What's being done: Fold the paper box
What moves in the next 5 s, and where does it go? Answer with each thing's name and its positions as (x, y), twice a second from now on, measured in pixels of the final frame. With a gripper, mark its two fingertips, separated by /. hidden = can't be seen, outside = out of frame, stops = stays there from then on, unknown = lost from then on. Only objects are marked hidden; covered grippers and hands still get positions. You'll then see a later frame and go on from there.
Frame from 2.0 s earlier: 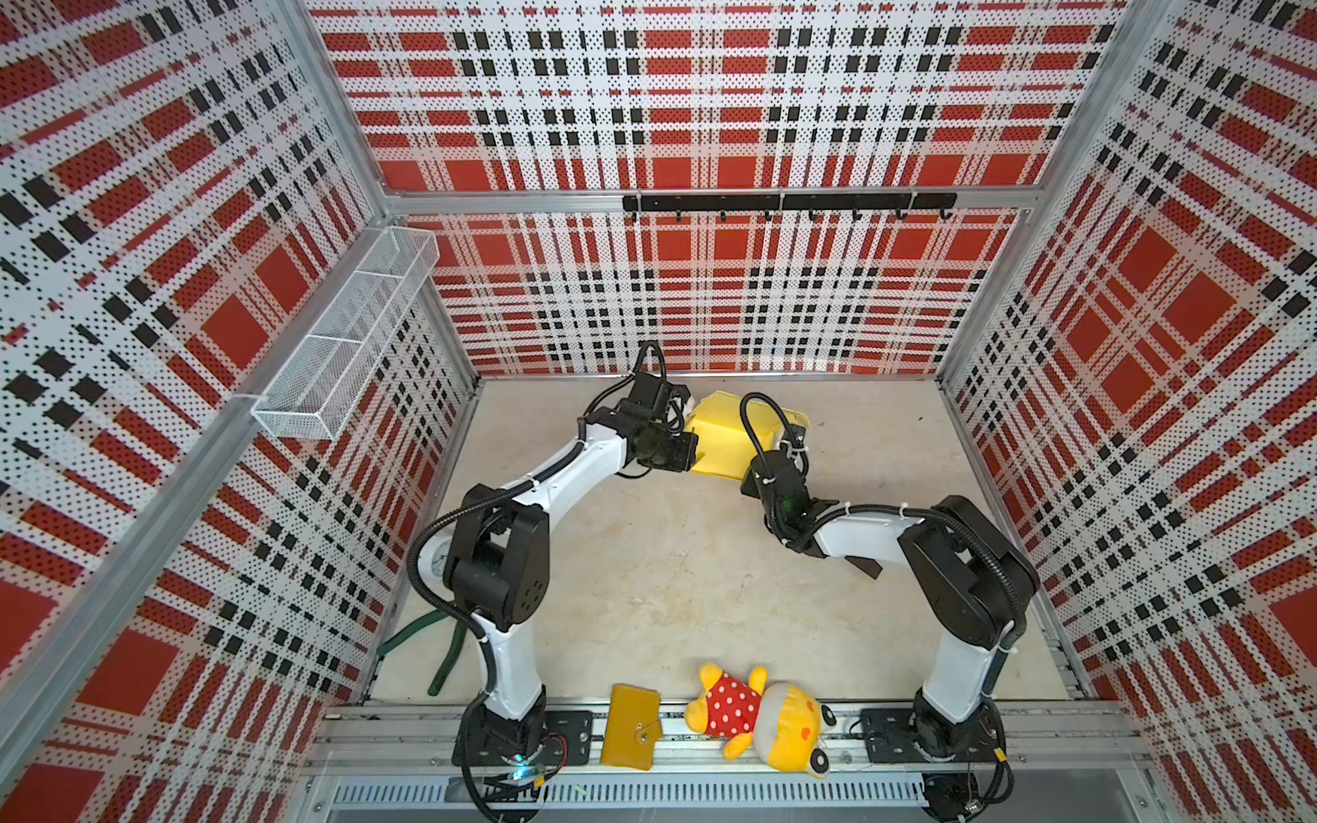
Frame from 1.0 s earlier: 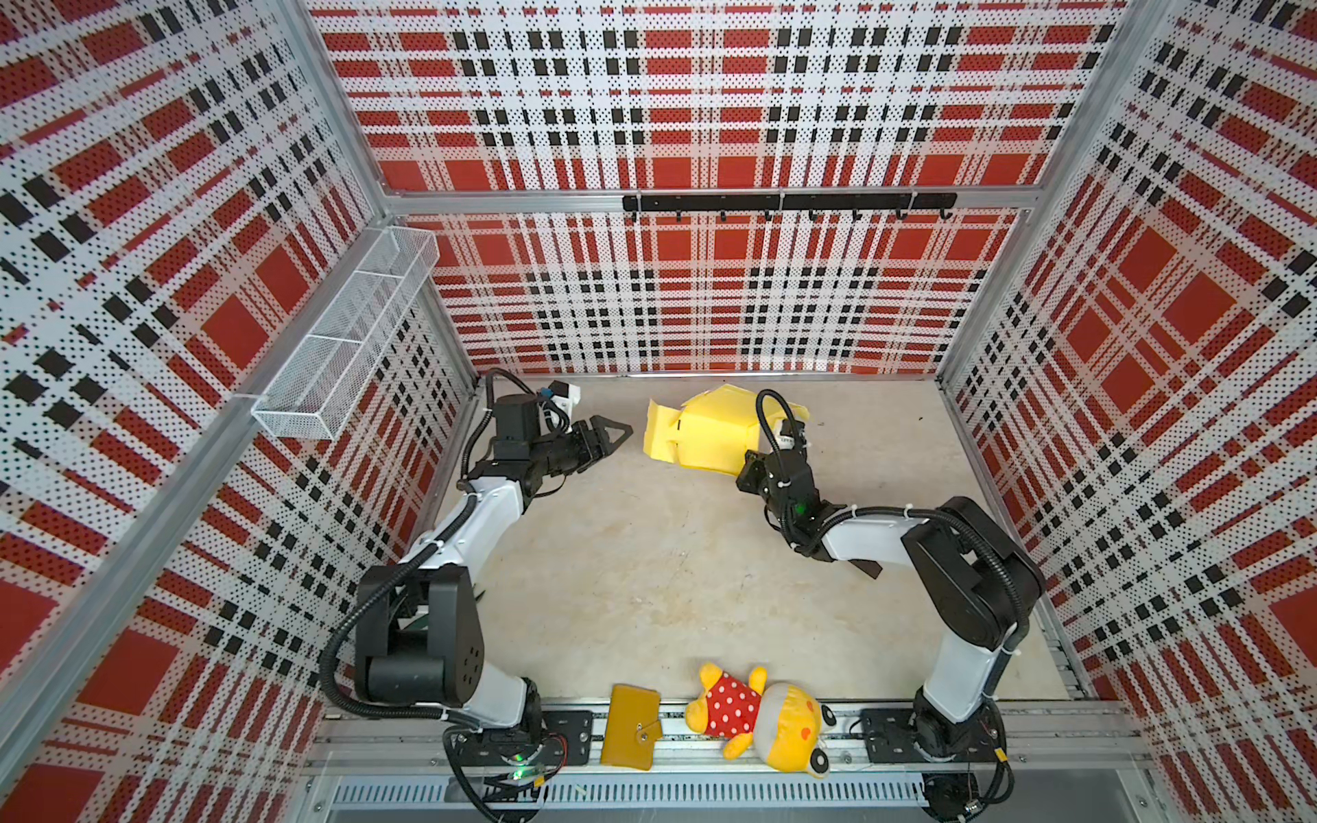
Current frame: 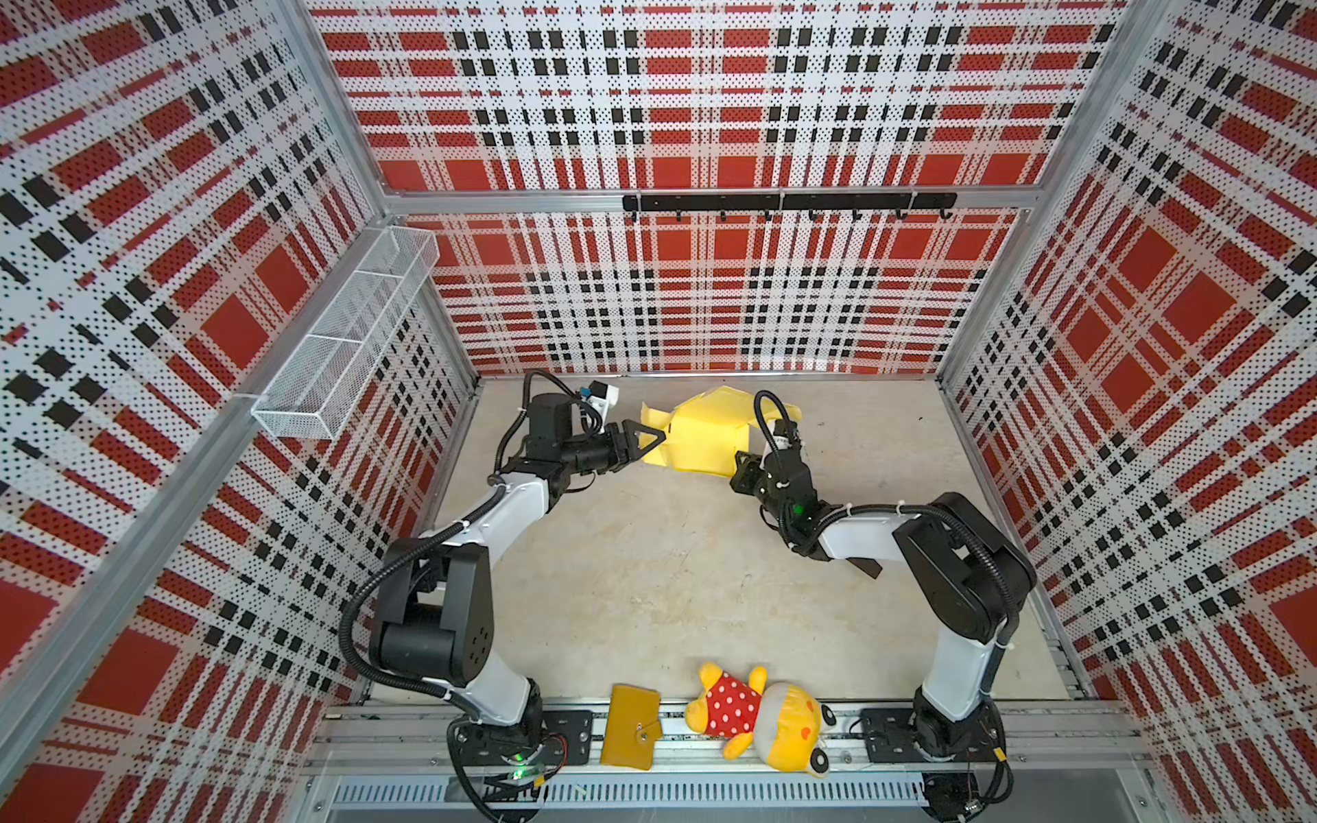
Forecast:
robot's left gripper: (650, 444)/(663, 436) (643, 441)/(657, 430) (630, 433)/(643, 422) (647, 444)/(662, 434) (620, 434)/(632, 423) (653, 448)/(664, 441) (666, 456)/(677, 450) (664, 456)/(676, 447) (660, 444)/(669, 436) (655, 455)/(666, 448) (666, 460)/(675, 456)

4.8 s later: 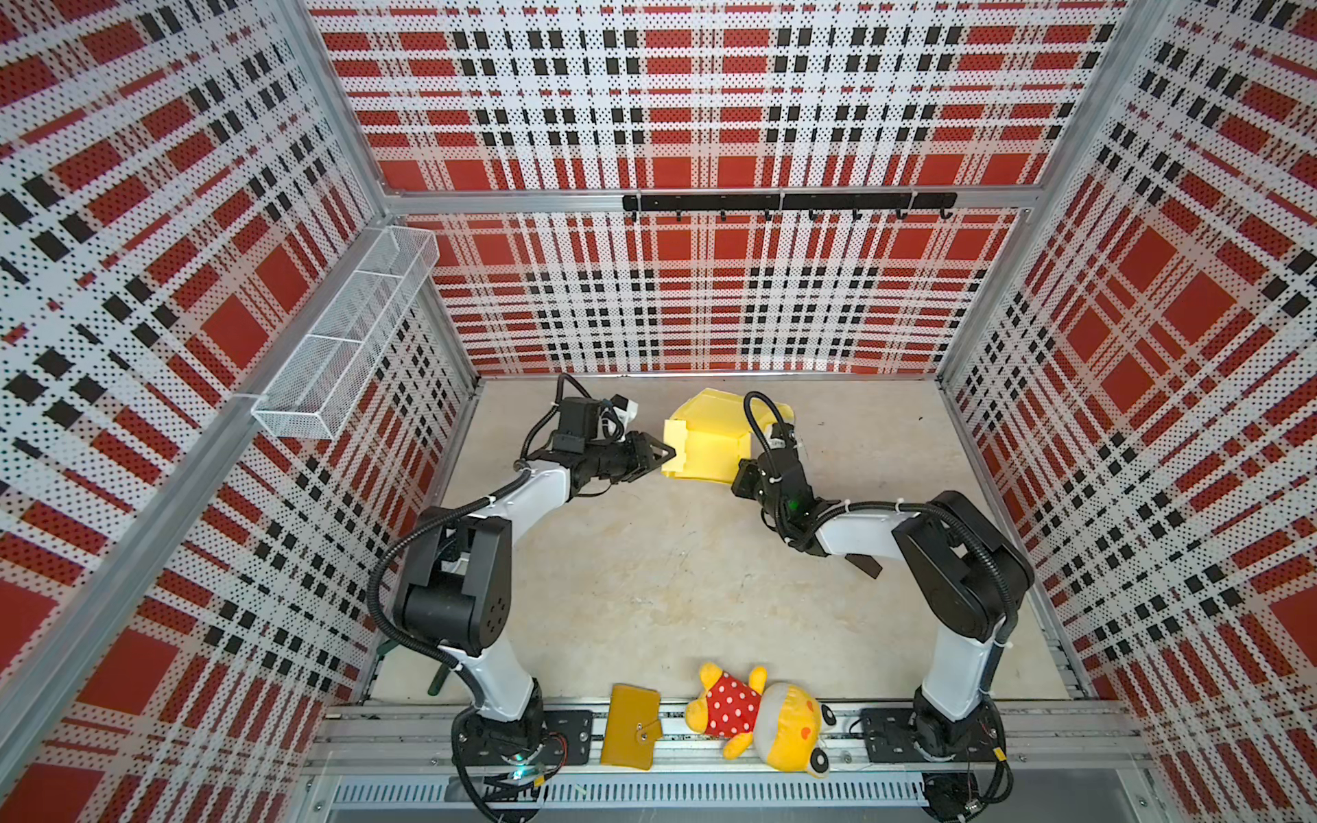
yellow paper box: (722, 436) (728, 436) (740, 435) (747, 440) stops
robot's left gripper: (664, 459)/(674, 454) (674, 460)/(684, 456) (688, 459)/(697, 456) (706, 463)/(715, 460) (698, 472)/(708, 471) (696, 485)/(703, 485) (698, 485)/(699, 486) (700, 485)/(702, 485) (696, 481)/(703, 481) (697, 480)/(699, 481) (691, 469)/(707, 471)
robot's right gripper: (742, 461)/(743, 461) (749, 462)/(750, 463) (762, 465)/(764, 466) (778, 471)/(780, 471) (770, 481)/(771, 481) stops

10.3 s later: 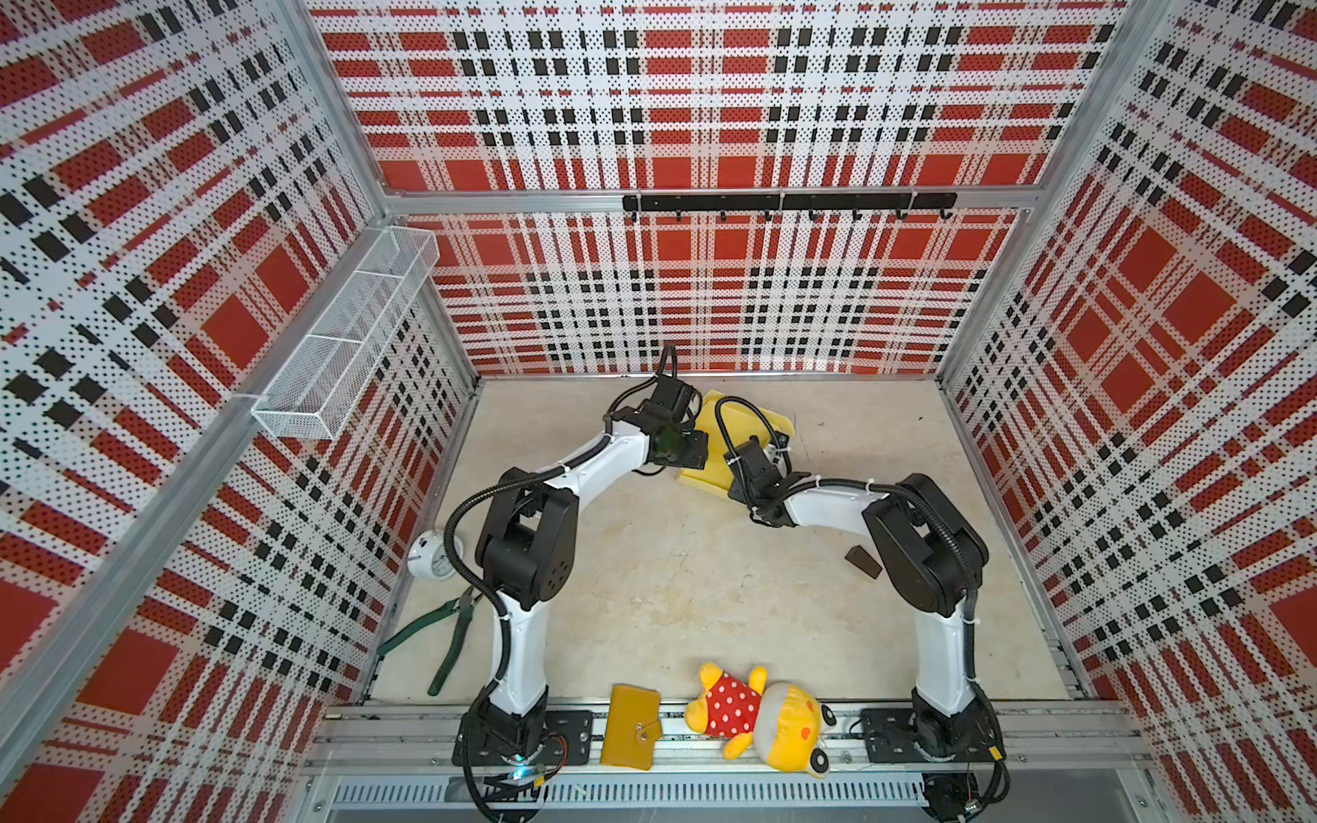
robot's left gripper: (683, 453)/(707, 456) (658, 458)/(694, 462) (613, 441)/(658, 443) (599, 434)/(644, 436) (580, 427)/(625, 426) (577, 424)/(622, 423) (565, 423)/(609, 420) stops
robot's right gripper: (752, 482)/(754, 483) (750, 482)/(755, 484) (744, 478)/(770, 489) (750, 466)/(790, 483) (791, 482)/(834, 501) (827, 524)/(872, 541) (823, 531)/(864, 548) (826, 547)/(863, 565) (830, 561)/(858, 568) (842, 565)/(858, 569) (841, 558)/(856, 561)

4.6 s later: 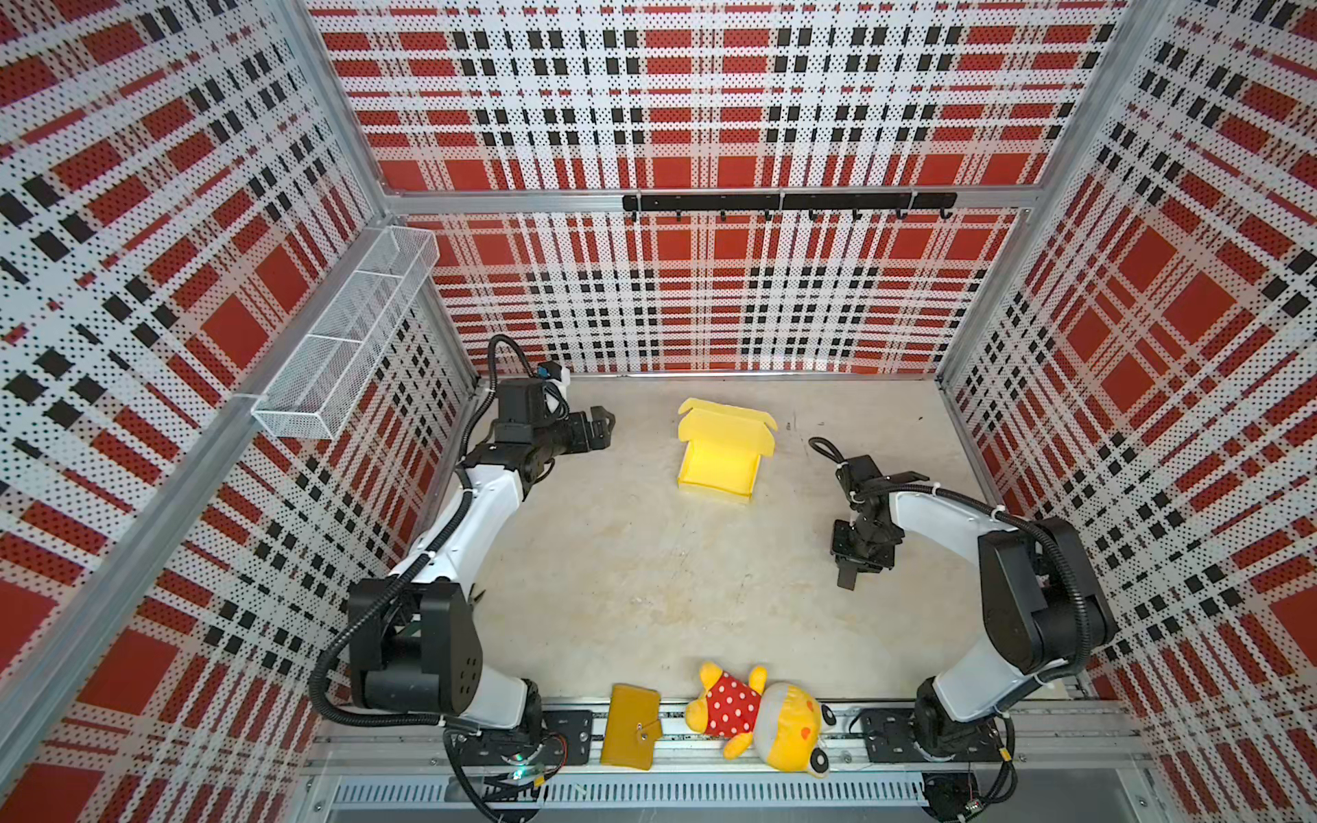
small dark brown block: (846, 574) (837, 556) (819, 529) (803, 496) hidden hidden hidden hidden (722, 477) stops
robot's left gripper: (567, 424)/(611, 419) (558, 421)/(602, 416) (559, 422)/(602, 415) (554, 422)/(597, 414) (550, 422)/(592, 414) (555, 430)/(596, 420) (552, 430)/(593, 420) (552, 425)/(593, 416) (582, 386)/(625, 390) (613, 390)/(653, 397) (618, 395)/(657, 403)
robot's right gripper: (842, 564)/(857, 568) (839, 553)/(853, 556) (813, 519)/(828, 520) (797, 486)/(812, 485) (752, 471)/(764, 463) (718, 456)/(726, 446) (715, 467)/(723, 456) (714, 468)/(726, 452) (733, 457)/(749, 436) (781, 458)/(811, 434) (821, 438)/(858, 431)

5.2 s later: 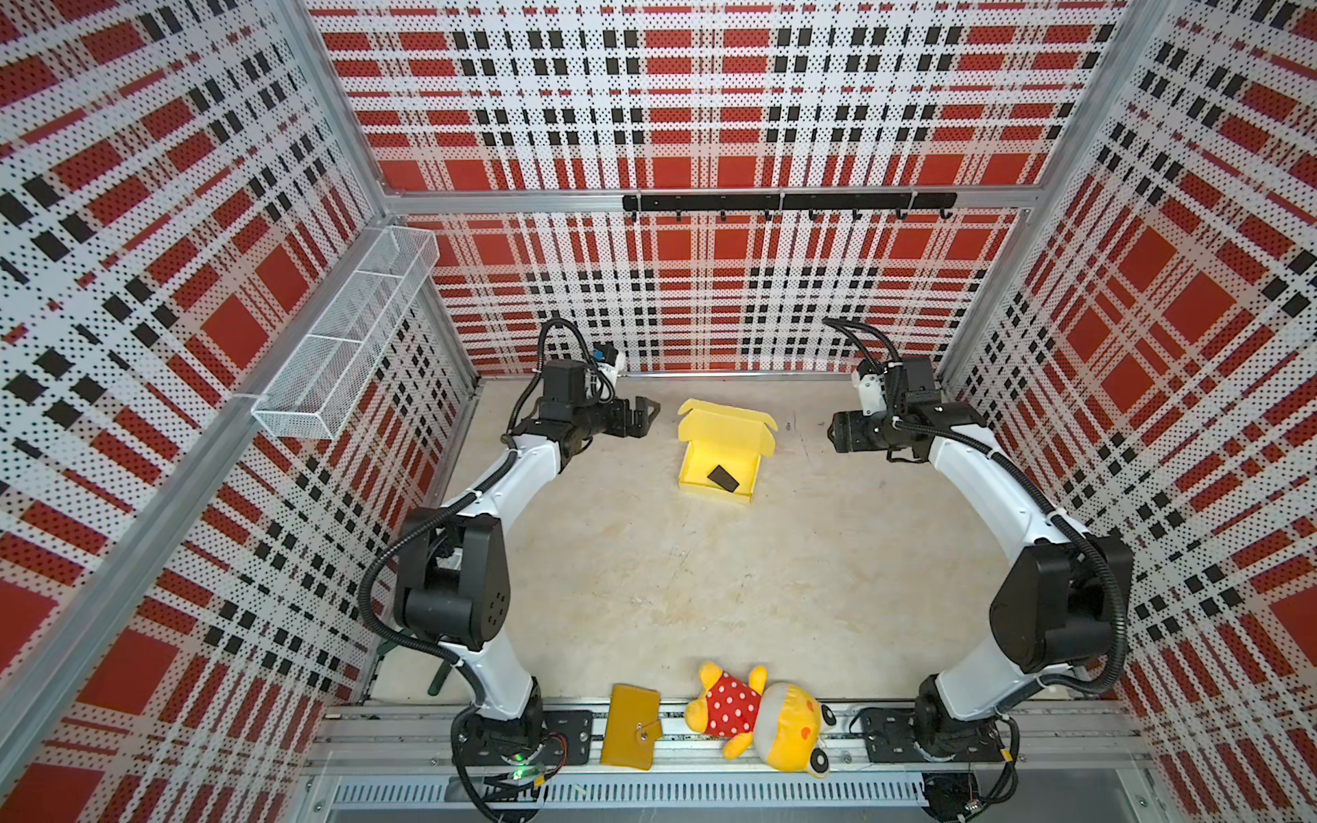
robot's left gripper: (618, 400)/(657, 407) (625, 407)/(661, 415) (639, 410)/(673, 420) (668, 416)/(692, 425) (672, 419)/(689, 425) stops
robot's right gripper: (829, 434)/(865, 431) (815, 436)/(849, 437) (804, 432)/(834, 435) (790, 436)/(817, 442) (778, 446)/(805, 450) (778, 446)/(805, 448) (765, 457)/(791, 458) (779, 456)/(805, 458) (765, 437)/(790, 440) (762, 465)/(786, 468) (769, 473)/(794, 473)

